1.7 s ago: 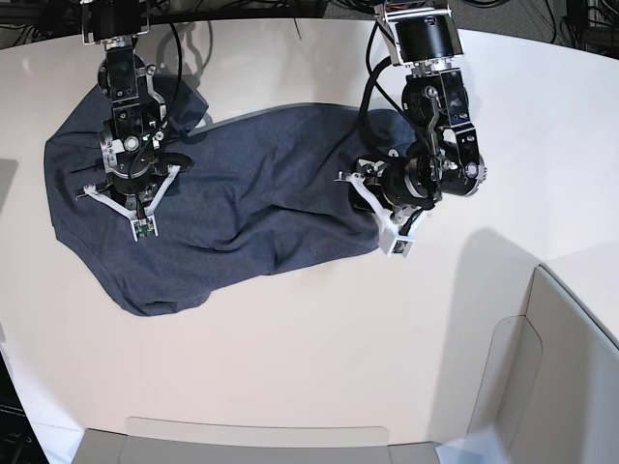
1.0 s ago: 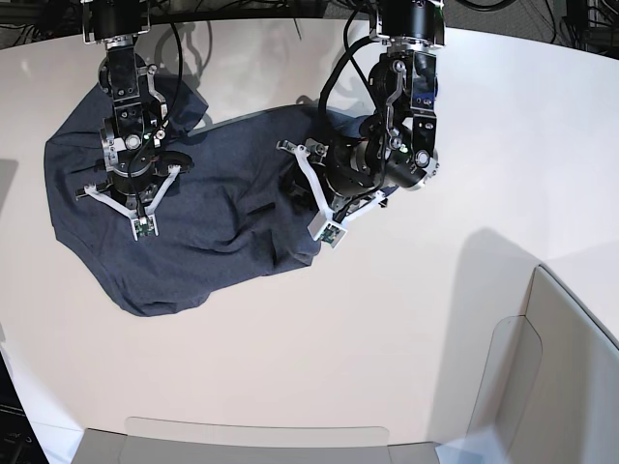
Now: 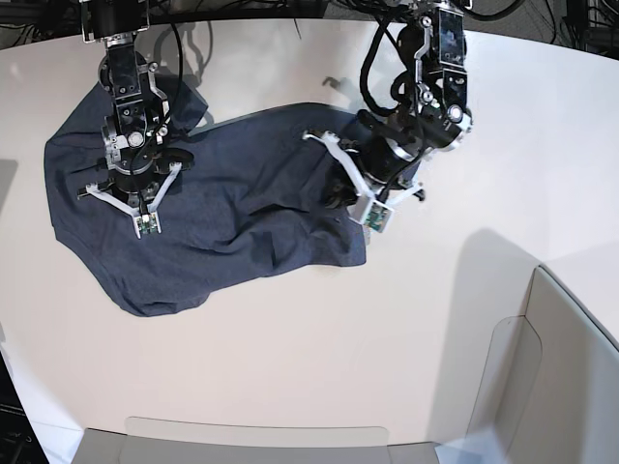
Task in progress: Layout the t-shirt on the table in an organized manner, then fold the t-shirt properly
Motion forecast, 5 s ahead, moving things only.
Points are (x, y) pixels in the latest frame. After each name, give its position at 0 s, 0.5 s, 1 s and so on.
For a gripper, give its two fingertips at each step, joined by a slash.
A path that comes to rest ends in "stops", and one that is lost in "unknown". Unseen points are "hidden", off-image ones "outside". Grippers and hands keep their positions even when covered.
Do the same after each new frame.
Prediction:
dark blue t-shirt: (206, 191) (196, 188) (189, 185) (191, 186) (189, 185) (187, 184) (186, 183) (212, 197) (228, 197) stops
robot's left gripper: (322, 209)/(321, 209) (352, 223)/(352, 223) (214, 192)/(214, 191) (201, 169)/(201, 169) (292, 238)/(273, 227) (286, 228)/(268, 221) (253, 205)/(252, 205) (344, 267)/(342, 267) (428, 262)/(427, 262) (405, 226)/(387, 227) (482, 227)/(463, 230)
robot's right gripper: (143, 190)/(143, 190) (143, 190)/(143, 190) (143, 189)/(143, 189) (144, 188)/(144, 188) (144, 187)/(144, 187) (145, 186)/(145, 186) (144, 186)/(144, 186) (144, 186)/(144, 186) (144, 186)/(144, 186) (146, 194)/(146, 194) (151, 223)/(151, 223)

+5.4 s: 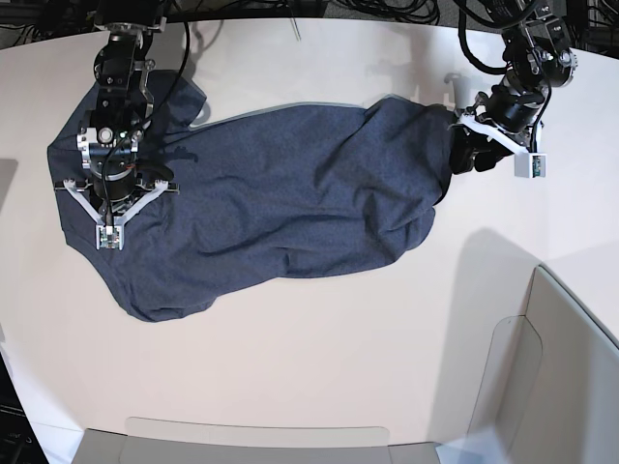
dark blue t-shirt: (231, 195) (231, 195) (230, 196) (235, 197) (245, 198) (247, 196) (249, 193) stops
robot's left gripper: (470, 168)/(451, 170) (467, 150)/(448, 151) (458, 141)/(441, 144) (474, 152)/(473, 153) (472, 124)/(471, 124) (486, 166)/(485, 166) (479, 207)/(469, 206) (480, 141)/(471, 140) (478, 131)/(472, 131) (431, 155)/(431, 155) (451, 186)/(451, 186)
robot's right gripper: (124, 211)/(124, 211) (115, 138)/(115, 138) (112, 124)/(112, 124) (107, 132)/(107, 132) (106, 135)/(106, 135) (105, 135)/(105, 135) (104, 133)/(104, 133) (113, 126)/(113, 126) (143, 121)/(143, 121) (110, 95)/(110, 95) (78, 90)/(78, 90)

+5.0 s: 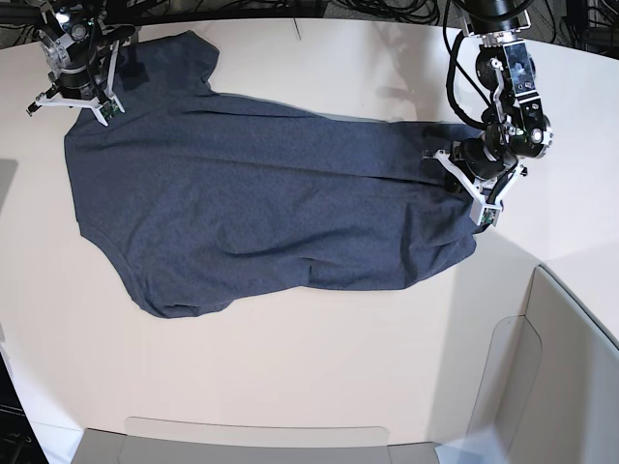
dark blue t-shirt: (250, 188) (251, 188) (260, 189) (250, 188) (241, 189) (233, 190) (244, 194) (255, 197) stops
robot's left gripper: (451, 186)/(451, 186) (447, 194)/(447, 193) (421, 206)/(421, 206) (394, 232)/(394, 232) (394, 253)/(394, 252) (358, 251)/(357, 251) (410, 224)/(410, 224) (465, 179)/(453, 177) (511, 154)/(500, 155) (489, 151)/(477, 152) (482, 151)/(464, 154)
robot's right gripper: (78, 90)/(78, 90) (119, 108)/(119, 108) (191, 93)/(191, 93) (180, 73)/(180, 73) (155, 70)/(155, 70) (148, 68)/(148, 68) (174, 104)/(174, 104) (204, 125)/(204, 125) (214, 148)/(214, 148) (197, 198)/(197, 198) (164, 210)/(164, 210)

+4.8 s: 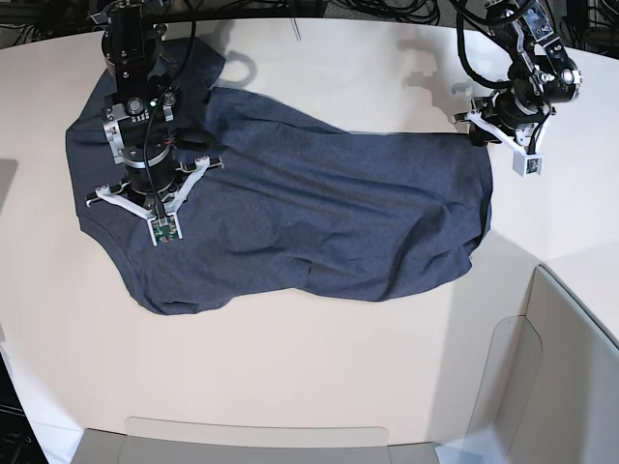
robot's left gripper: (483, 144)/(470, 146) (482, 152)/(463, 155) (464, 159)/(463, 159) (382, 238)/(382, 238) (344, 233)/(323, 224) (442, 212)/(419, 209) (466, 188)/(446, 190) (462, 186)/(443, 188) (451, 181)/(432, 183) (444, 197)/(427, 200) (446, 188)/(445, 188)
robot's right gripper: (165, 211)/(165, 211) (164, 210)/(164, 210) (164, 209)/(164, 209) (164, 201)/(164, 201) (165, 195)/(165, 195) (166, 193)/(166, 193) (166, 191)/(166, 191) stops

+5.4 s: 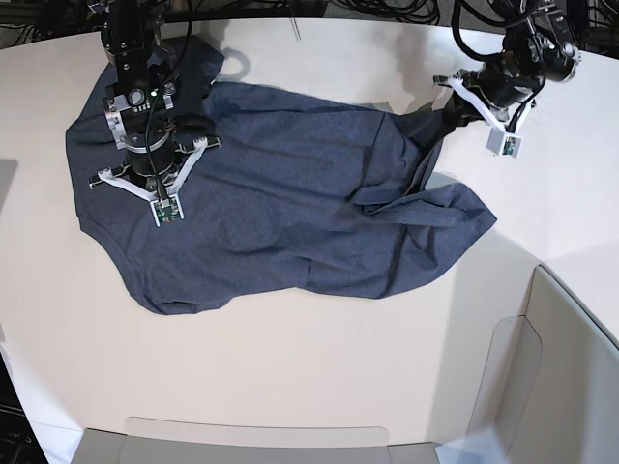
dark blue t-shirt: (254, 188) (257, 181) (257, 180) (261, 179) (279, 179) (274, 188) (265, 184) (265, 184) (264, 183) (262, 182) (260, 180)
robot's left gripper: (446, 122)/(444, 122) (458, 95)/(457, 95) (460, 99)/(458, 99) (488, 83)/(486, 83) (518, 46)/(517, 46) (526, 53)/(509, 56) (521, 84)/(505, 86) (514, 99)/(514, 99) (439, 188)/(438, 188) (403, 229)/(402, 229) (405, 245)/(405, 245)
robot's right gripper: (164, 189)/(164, 189) (164, 174)/(164, 174) (238, 238)/(238, 238) (251, 241)/(251, 241) (225, 248)/(225, 248) (213, 249)/(213, 249) (202, 271)/(202, 271) (191, 194)/(191, 194) (169, 109)/(169, 109) (156, 95)/(156, 95) (129, 86)/(129, 86)

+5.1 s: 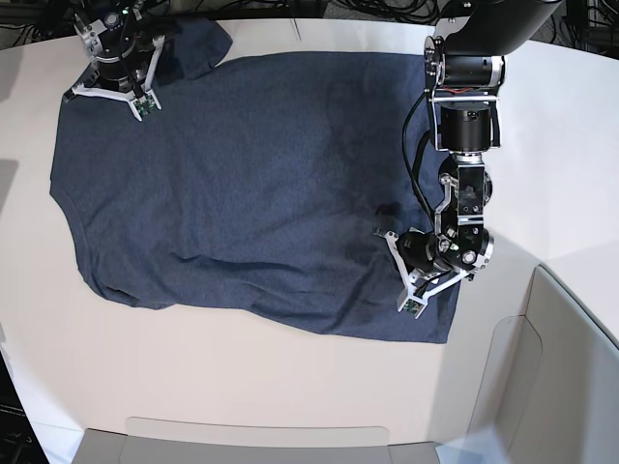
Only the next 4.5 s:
dark blue t-shirt: (259, 180) (264, 177) (268, 175) stops
robot's left gripper: (409, 246)/(409, 245) (431, 249)/(430, 249) (459, 281)/(441, 274) (479, 214)/(460, 208) (466, 175)/(447, 169) (456, 173)/(437, 166) (455, 167)/(436, 161) (452, 162)/(434, 155) stops
robot's right gripper: (126, 84)/(126, 84) (121, 84)/(121, 84) (101, 111)/(101, 111) (111, 129)/(111, 129) (40, 115)/(40, 115) (55, 70)/(55, 70) (87, 48)/(86, 48) (93, 38)/(78, 33) (95, 72)/(81, 66) (111, 68)/(102, 60)

